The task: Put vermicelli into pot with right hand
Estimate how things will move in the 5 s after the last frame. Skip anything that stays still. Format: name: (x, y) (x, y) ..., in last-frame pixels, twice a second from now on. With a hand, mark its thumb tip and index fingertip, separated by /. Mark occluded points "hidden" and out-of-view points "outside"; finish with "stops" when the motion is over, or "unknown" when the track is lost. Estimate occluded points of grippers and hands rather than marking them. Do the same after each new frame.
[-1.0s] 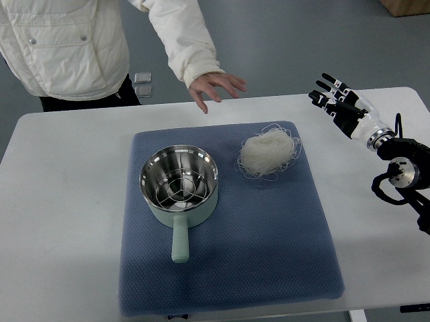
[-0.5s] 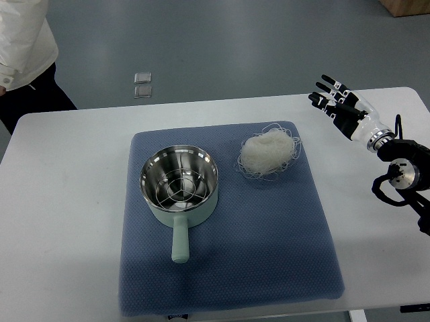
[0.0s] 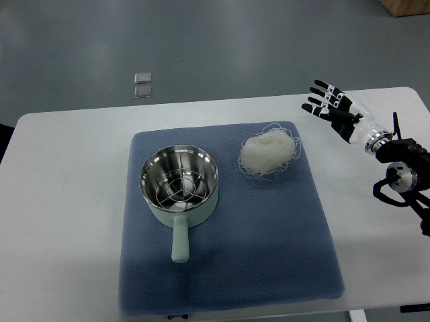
white vermicelli bundle: (268, 152) (268, 152) (266, 152) (264, 153) (259, 155) (252, 158) (234, 118) (185, 137) (177, 161) (181, 174) (185, 176)
right robot hand: (302, 106)/(315, 82) (294, 115)/(304, 84) (286, 138)/(278, 108) (278, 162)/(252, 131) (270, 168)/(241, 142) (261, 163)/(241, 144) (244, 122)/(227, 100) (199, 137)/(175, 117) (190, 156)/(154, 132) (201, 144)/(170, 113) (230, 87)/(230, 44)

